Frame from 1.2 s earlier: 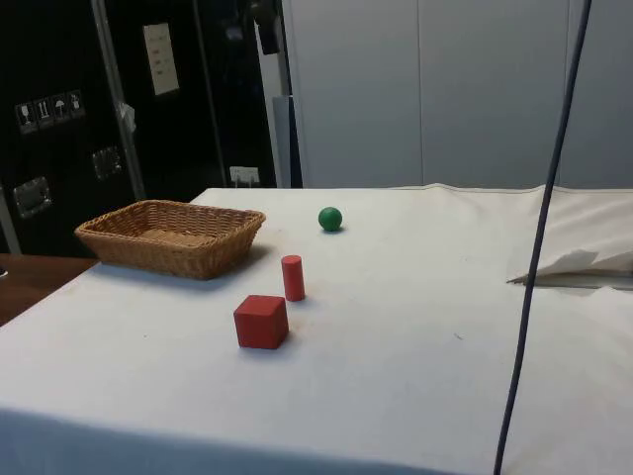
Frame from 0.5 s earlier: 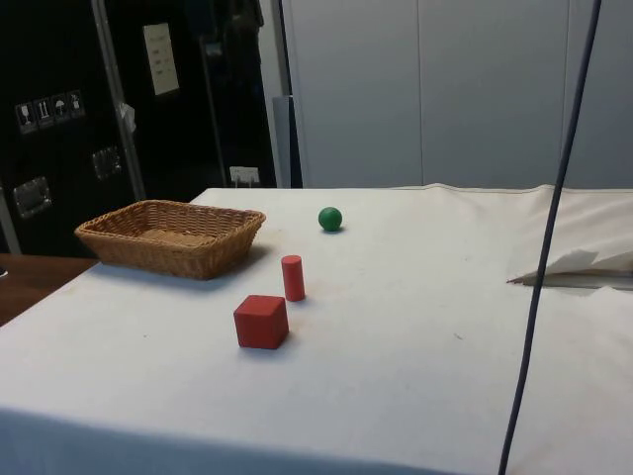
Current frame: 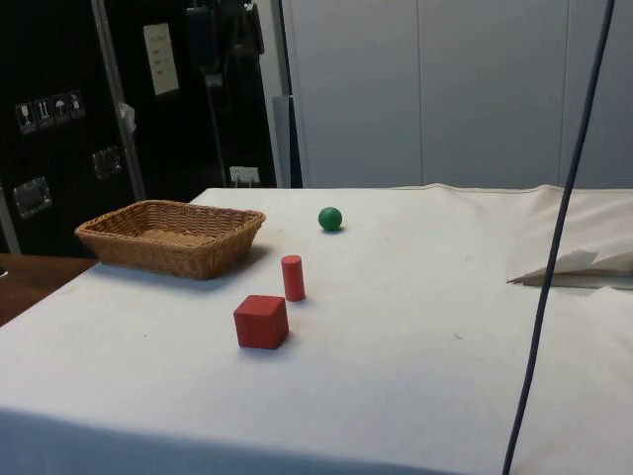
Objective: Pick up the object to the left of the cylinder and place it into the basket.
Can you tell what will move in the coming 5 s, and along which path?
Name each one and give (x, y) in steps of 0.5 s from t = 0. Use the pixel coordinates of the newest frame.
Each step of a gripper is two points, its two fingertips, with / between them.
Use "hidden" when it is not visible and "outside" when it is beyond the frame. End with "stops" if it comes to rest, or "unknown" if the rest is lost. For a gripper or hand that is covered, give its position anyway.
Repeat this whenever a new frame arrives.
black robot gripper: (220, 111)/(252, 89) (221, 144)/(254, 119) (221, 180)/(254, 152) (222, 218)/(255, 186) (227, 252)/(262, 217) (233, 286)/(268, 248) (238, 305)/(271, 264) (243, 321)/(275, 279) (247, 327)/(275, 289) (249, 330)/(274, 297) (252, 331)/(273, 303)

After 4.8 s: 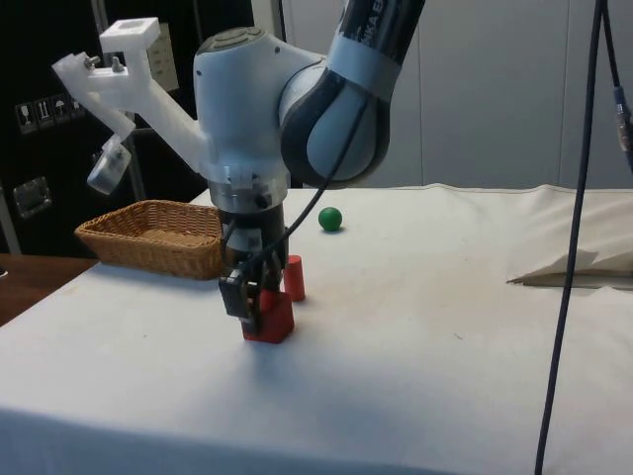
red cube: (268, 317) (267, 315) (240, 292) (218, 264) (196, 237) (186, 217) (188, 202) (194, 211) (194, 218) (193, 227) (193, 231)
black robot gripper: (251, 332)/(274, 302) (253, 331)/(272, 305) (226, 307)/(246, 282) (203, 278)/(225, 255) (180, 250)/(204, 227) (171, 228)/(196, 207) (174, 213)/(199, 194) (179, 222)/(204, 202) (180, 229)/(204, 209) (174, 230)/(206, 205) (168, 218)/(205, 192)

